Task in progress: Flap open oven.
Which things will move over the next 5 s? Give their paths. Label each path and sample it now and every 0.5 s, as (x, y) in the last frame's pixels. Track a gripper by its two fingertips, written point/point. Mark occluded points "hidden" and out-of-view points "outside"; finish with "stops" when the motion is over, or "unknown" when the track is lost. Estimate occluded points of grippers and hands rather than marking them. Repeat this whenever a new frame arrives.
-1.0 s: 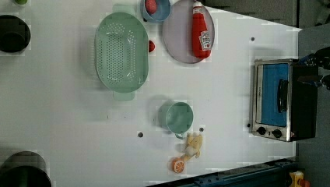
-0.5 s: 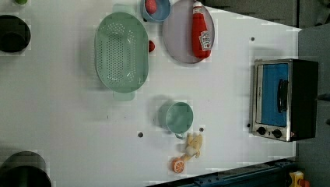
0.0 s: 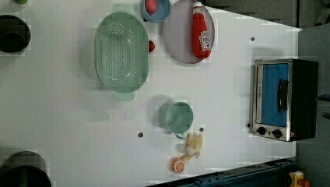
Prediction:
blue oven door with black handle: (273, 95) (273, 95) (273, 95) (273, 95) (273, 95) (272, 95) (271, 95) (270, 95) (262, 94) (250, 94) (246, 94)
robot gripper: (315, 98)/(324, 117) (305, 106)/(309, 111) (310, 104)/(313, 108) (300, 102)/(303, 106) (290, 101)/(293, 103) (281, 99)/(284, 100) (276, 98)/(279, 99) (271, 97)/(274, 98) (255, 96)/(259, 97) (236, 97)/(240, 98) (230, 95)/(234, 96)

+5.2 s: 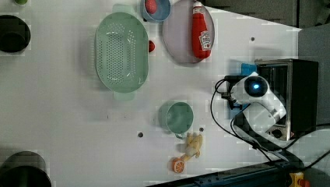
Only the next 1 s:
robot gripper: (230, 95)/(234, 96) (242, 83)/(246, 86) (294, 81)/(292, 88)

